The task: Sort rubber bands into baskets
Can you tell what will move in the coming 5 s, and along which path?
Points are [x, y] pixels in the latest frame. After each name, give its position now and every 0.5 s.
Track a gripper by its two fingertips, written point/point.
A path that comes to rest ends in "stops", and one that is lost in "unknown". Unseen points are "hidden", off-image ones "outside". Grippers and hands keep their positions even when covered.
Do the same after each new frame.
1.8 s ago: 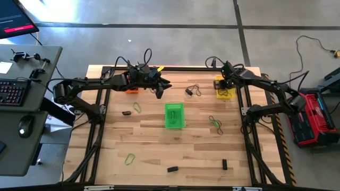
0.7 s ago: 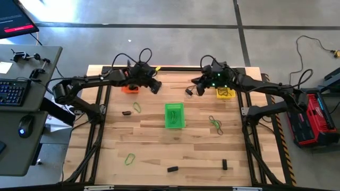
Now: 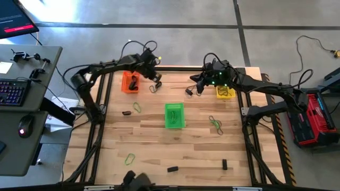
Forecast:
robot's left gripper: [155, 77]/[155, 77] [156, 75]/[158, 76] [154, 71]/[158, 74] [153, 76]/[157, 78] [153, 78]/[157, 81] [155, 78]/[156, 79] [157, 71]/[157, 71] [167, 81]/[167, 81] [173, 104]/[173, 104] [172, 116]/[172, 116] [173, 117]/[173, 117]
robot's right gripper: [190, 78]/[190, 78] [190, 78]/[190, 78] [190, 78]/[190, 78] [190, 78]/[190, 78] [190, 78]/[190, 78] [190, 78]/[190, 78] [190, 78]/[190, 78] [190, 80]/[190, 80] [191, 82]/[191, 82] [190, 94]/[190, 94] [189, 99]/[189, 99]

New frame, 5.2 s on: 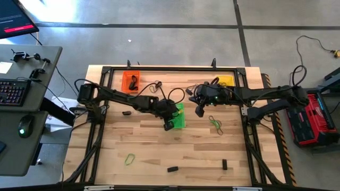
robot's left gripper: [174, 117]/[174, 117] [177, 120]/[177, 120] [175, 121]/[175, 122] [174, 121]/[175, 124] [180, 115]/[180, 119] [181, 124]/[181, 125] [184, 130]/[184, 130] [184, 130]/[184, 130] [183, 133]/[183, 133] [183, 133]/[183, 133] [188, 130]/[188, 130]
robot's right gripper: [189, 99]/[189, 99] [196, 94]/[196, 94] [200, 92]/[200, 92] [200, 93]/[200, 93] [202, 103]/[202, 103] [216, 133]/[216, 133] [226, 154]/[226, 154] [226, 167]/[229, 165] [224, 168]/[228, 165] [225, 168]/[226, 167] [225, 156]/[225, 156]

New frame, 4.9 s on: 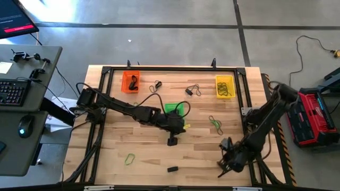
wide black rubber band: hidden hidden hidden hidden [208, 136] [203, 132] [198, 127] [198, 128] stops
robot's left gripper: [186, 131]/[186, 131] [189, 127]/[189, 127] [189, 127]/[189, 127] [189, 128]/[189, 128] [197, 127]/[197, 129] [198, 127]/[198, 132] [198, 124]/[198, 129] [197, 125]/[197, 130] [198, 129]/[197, 132] [198, 129]/[198, 130] [197, 129]/[197, 133]
robot's right gripper: [225, 160]/[225, 160] [223, 158]/[224, 157] [223, 167]/[225, 163] [222, 163]/[222, 163] [209, 139]/[209, 139] [200, 129]/[200, 129] [198, 129]/[198, 129] stops

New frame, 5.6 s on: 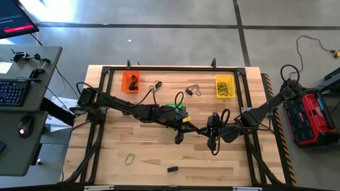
wide black rubber band: [198, 131] [199, 128] [191, 117] [174, 98] hidden hidden [127, 79] hidden hidden hidden [129, 80]
robot's left gripper: [197, 129]/[197, 130] [199, 127]/[199, 127] [189, 115]/[189, 115] [173, 96]/[173, 96] [143, 86]/[143, 86] [129, 76]/[129, 76] [127, 76]/[127, 76] [130, 80]/[130, 80] [129, 80]/[130, 81] [128, 79]/[130, 81] [131, 76]/[133, 78]
robot's right gripper: [197, 131]/[197, 131] [196, 131]/[197, 128] [198, 126]/[200, 123] [199, 114]/[199, 114] [195, 103]/[195, 103] [192, 100]/[192, 100] stops

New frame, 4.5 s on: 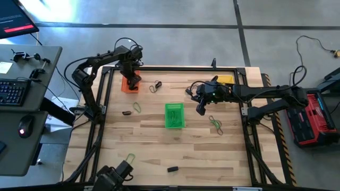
thin black rubber band: [195, 89] [195, 89] [195, 89] [195, 89] [195, 89] [195, 89] [195, 89] [195, 89] [195, 89] [196, 85] [207, 79]
robot's left gripper: [128, 79]/[130, 81] [131, 76]/[133, 78] [142, 70]/[145, 72] [162, 81]/[163, 83] [174, 94]/[174, 94] [170, 94]/[170, 94] stops
robot's right gripper: [191, 99]/[191, 99] [191, 99]/[191, 99] [191, 99]/[191, 99] [190, 98]/[190, 98] [192, 103]/[192, 103] [192, 97]/[193, 96] [197, 87]/[200, 85] [196, 87]/[201, 85] [197, 87]/[199, 86] [199, 83]/[199, 82] [210, 71]/[210, 71]

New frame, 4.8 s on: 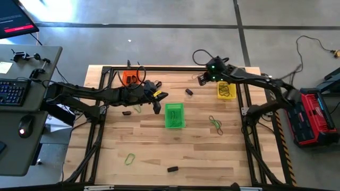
thin black rubber band: [198, 78] [217, 81] [223, 84] [224, 90] stops
robot's right gripper: [203, 75]/[203, 75] [227, 74]/[227, 74] [232, 76]/[232, 76] [228, 88]/[228, 88] [230, 85]/[230, 85] [230, 88]/[230, 88] [231, 84]/[231, 84] [229, 86]/[229, 86] [227, 86]/[230, 87] [225, 83]/[229, 83] [205, 85]/[206, 84]

